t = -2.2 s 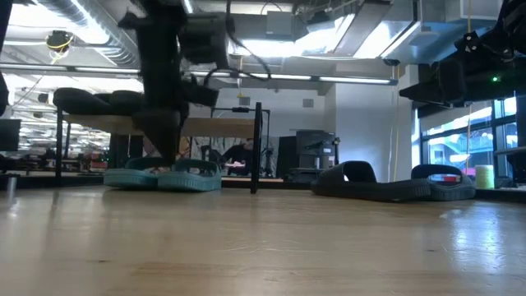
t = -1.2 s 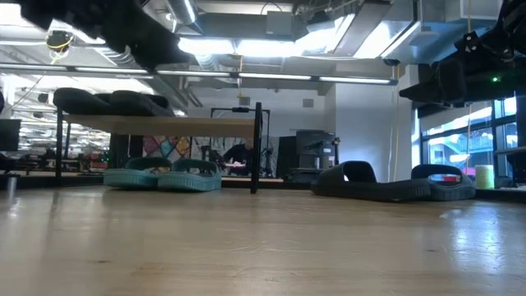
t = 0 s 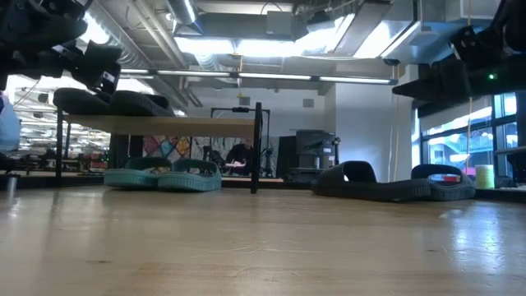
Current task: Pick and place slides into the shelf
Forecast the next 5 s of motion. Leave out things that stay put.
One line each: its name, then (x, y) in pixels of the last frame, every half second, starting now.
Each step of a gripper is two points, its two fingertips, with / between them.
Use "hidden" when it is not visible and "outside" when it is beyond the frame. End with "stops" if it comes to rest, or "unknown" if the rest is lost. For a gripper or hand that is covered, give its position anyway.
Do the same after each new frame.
black slide sandal: (370, 183) (370, 183) (370, 183) (370, 183) (370, 183) (370, 183) (370, 183) (367, 180) (352, 162) (338, 144) (321, 117)
left gripper: (109, 102)/(122, 50) (110, 102)/(124, 53) (110, 103)/(125, 56) (110, 103)/(127, 58) (110, 103)/(127, 58) (110, 103)/(127, 58) (110, 103)/(127, 58) (110, 104)/(127, 60) (110, 105)/(128, 64) (110, 105)/(129, 68) (110, 106)/(130, 72)
right gripper: (392, 91)/(392, 89) (378, 112)/(377, 105) (365, 133)/(361, 121) (357, 145)/(352, 130) (357, 145)/(353, 129) (357, 146)/(354, 132) (357, 155)/(353, 142) (355, 161)/(349, 148) (344, 144)/(340, 134) (334, 127)/(331, 120) (321, 100)/(319, 95)

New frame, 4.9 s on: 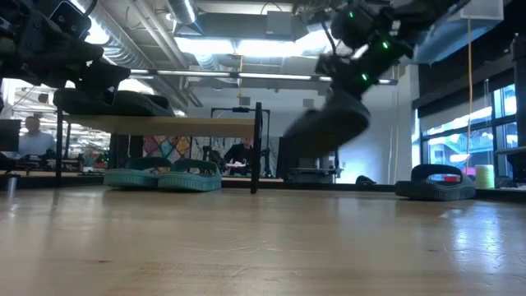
black slide sandal: (326, 130) (299, 63) (261, 56) (224, 72) (220, 80) (217, 88) (215, 95) (216, 97) stops
left gripper: (110, 106)/(130, 72) (110, 106)/(130, 72) (110, 107)/(131, 74) (108, 112)/(129, 82) stops
right gripper: (325, 113)/(324, 109) (301, 45)/(299, 41) (263, 41)/(261, 37) (228, 58)/(226, 53) (224, 68)/(222, 64) (221, 79)/(218, 74) (218, 87)/(214, 82) (217, 89)/(210, 80) (216, 91)/(205, 78) (215, 92)/(202, 75) (215, 91)/(199, 70)

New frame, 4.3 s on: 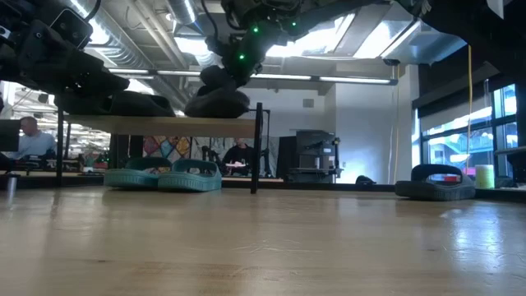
black slide sandal: (217, 101) (215, 101) (212, 101) (210, 100) (205, 105) stops
right gripper: (215, 92)/(203, 76) (215, 92)/(200, 72) (215, 91)/(198, 67) (215, 90)/(195, 62) (217, 92)/(195, 62) (213, 89)/(196, 59) (227, 71)/(215, 39) (274, 60)/(278, 47) (325, 59)/(326, 56) (343, 72)/(343, 69) (348, 95)/(348, 92)

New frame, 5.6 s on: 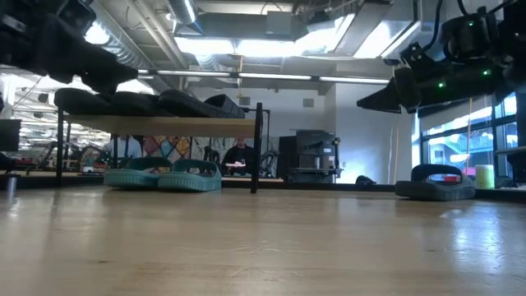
black slide sandal: (201, 105) (201, 105) (201, 105) (201, 105) (201, 105) (201, 105) (201, 105) (201, 105) (201, 105) (201, 103) (201, 93)
left gripper: (111, 96)/(138, 73) (154, 76)/(164, 72) (177, 90)/(182, 76) (174, 98)/(182, 81) (171, 105)/(182, 86) (171, 110)/(182, 90) (174, 109)/(182, 94) (175, 109)/(182, 96) (175, 109)/(182, 97) (175, 106)/(182, 95) (176, 95)/(183, 83)

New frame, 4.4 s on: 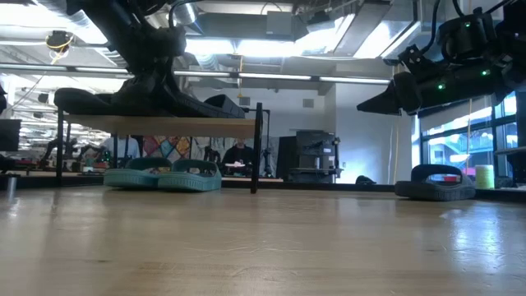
black slide sandal: (201, 105) (201, 95) (200, 84) (200, 74) (192, 97) (186, 104) stops
left gripper: (175, 109)/(182, 97) (176, 97)/(182, 85) (177, 86)/(183, 73) (178, 74)/(184, 61) (180, 96)/(185, 84) (181, 106)/(186, 95) (181, 107)/(186, 95) (181, 108)/(186, 95) (181, 108)/(186, 95) (183, 106)/(189, 91) (194, 98)/(199, 82)

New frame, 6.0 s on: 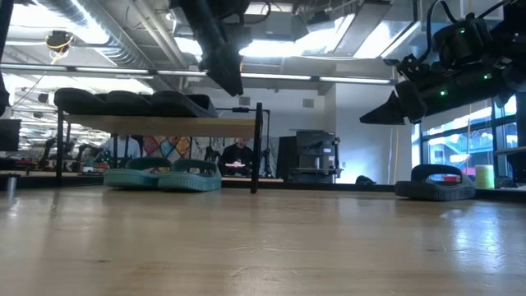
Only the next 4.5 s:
left gripper: (233, 96)/(242, 94) (232, 104)/(236, 102) (223, 111)/(226, 110) (216, 115)/(219, 113) (215, 115)/(218, 113) (222, 94)/(227, 90) (234, 60)/(241, 52) (204, 48)/(207, 37) (164, 43)/(161, 29) (149, 47)/(144, 33)

